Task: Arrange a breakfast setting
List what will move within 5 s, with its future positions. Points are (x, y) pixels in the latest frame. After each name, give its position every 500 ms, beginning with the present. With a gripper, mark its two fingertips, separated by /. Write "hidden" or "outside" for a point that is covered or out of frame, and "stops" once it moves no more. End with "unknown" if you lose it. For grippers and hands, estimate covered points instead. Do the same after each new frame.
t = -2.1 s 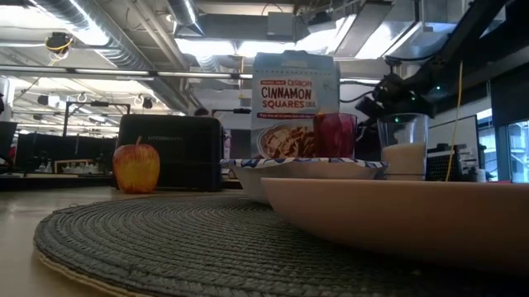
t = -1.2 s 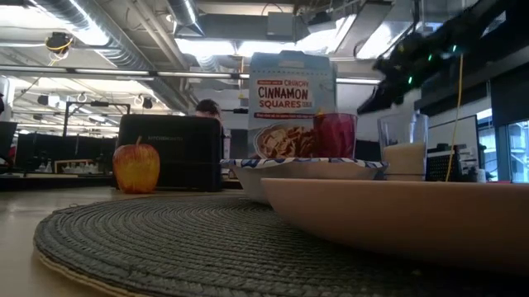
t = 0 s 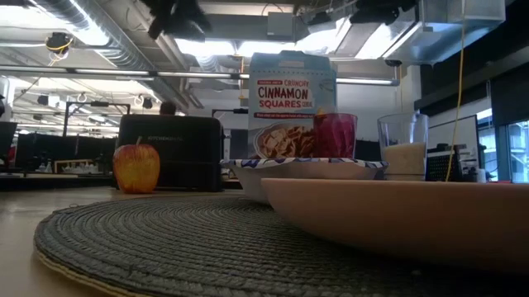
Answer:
slice of toast: hidden hidden hidden hidden hidden hidden hidden hidden (162, 120) (164, 97) hidden
robot's left gripper: (204, 40)/(212, 31) (198, 38)/(198, 20) (182, 61)/(184, 52) (169, 106)/(173, 103) (167, 110)/(170, 107) (161, 122)/(163, 119) (164, 122)/(164, 121) (161, 119)/(161, 119) (160, 103)/(160, 103) (160, 80)/(160, 79) outside
robot's right gripper: (355, 7)/(350, 20) (325, 4)/(322, 19) outside/(317, 6) outside/(316, 4) outside/(316, 4) outside/(316, 3) outside/(316, 3) outside/(316, 3) outside/(316, 3) outside/(316, 3) outside

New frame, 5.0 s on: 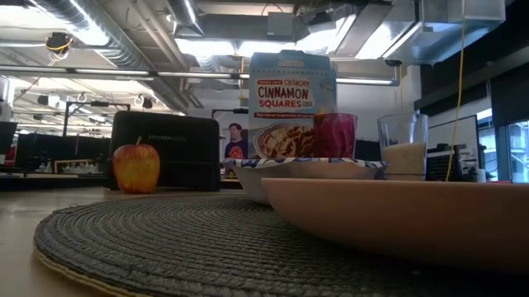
slice of toast: hidden hidden hidden hidden (430, 2) (459, 68) (475, 68) hidden hidden hidden hidden
robot's left gripper: outside outside outside outside outside (421, 46)/(425, 33) (452, 41)/(458, 24) (455, 55)/(476, 3) outside (440, 97)/(440, 97) (356, 165)/(356, 165)

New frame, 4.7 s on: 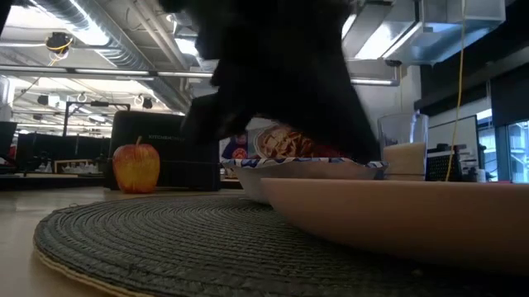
robot's left gripper: (372, 152)/(372, 152) (358, 166)/(358, 166) (354, 19)/(354, 19) outside outside outside stops
robot's right gripper: outside outside outside outside/(415, 11) (461, 47)/(414, 73) (393, 114)/(389, 115) (388, 156)/(387, 156) (405, 181)/(405, 181) (432, 207)/(432, 207) (480, 151)/(480, 151) (372, 135)/(372, 135)

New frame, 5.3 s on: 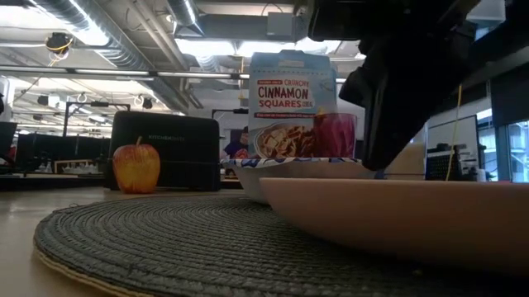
red and yellow apple: (136, 168) (136, 168) (136, 168) (136, 168) (136, 168) (136, 168) (136, 168) (147, 169) (163, 169) (169, 170) (185, 171)
robot's left gripper: outside outside outside outside (141, 38)/(141, 38) (117, 123)/(117, 123) (110, 141)/(113, 140) (119, 154)/(146, 143) (149, 163)/(181, 149) (153, 190)/(185, 179) (171, 176)/(184, 170)
robot's right gripper: (369, 165)/(369, 165) (404, 188)/(404, 188) (512, 205)/(512, 205) (367, 64)/(367, 64) (261, 8)/(261, 8) (228, 28)/(230, 34) (235, 38)/(232, 48) (240, 35)/(235, 46) (252, 44)/(245, 56) (259, 48)/(251, 61) (257, 45)/(250, 57)

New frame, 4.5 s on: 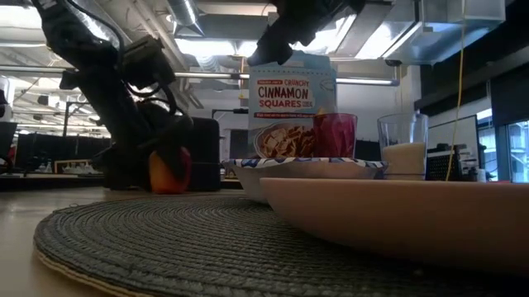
red and yellow apple: (169, 170) (185, 171) (200, 172) (211, 173) (203, 173) (194, 173) (193, 173) (195, 174) (206, 156) (241, 50) hidden
robot's left gripper: (153, 190)/(185, 179) (171, 176)/(184, 170) (203, 151)/(222, 135) (218, 143)/(234, 141) (218, 174)/(230, 176) (207, 162)/(223, 161) (194, 162)/(211, 159) (191, 178)/(210, 176) (196, 177)/(216, 167) (253, 36)/outside outside
robot's right gripper: (259, 48)/(251, 61) (257, 45)/(250, 57) (258, 44)/(251, 57) (265, 36)/(256, 53) (277, 12)/(268, 29) (278, 12)/(269, 27) (277, 11)/(268, 27) (277, 11)/(268, 27) (274, 8)/(266, 24) outside outside

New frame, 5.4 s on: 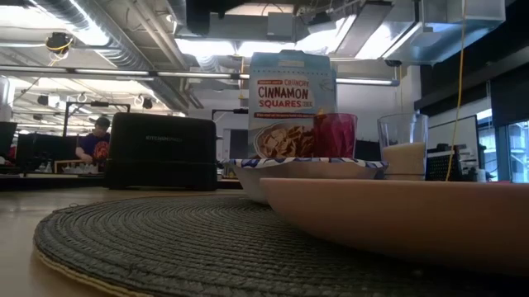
red and yellow apple: hidden (404, 58) (393, 109) (388, 131) (374, 134) stops
robot's left gripper: outside (368, 36)/outside (359, 110)/(452, 62) (353, 126)/(450, 97) (352, 131)/(463, 103) (361, 66)/(486, 16) outside outside outside (313, 36)/outside (268, 3)/outside

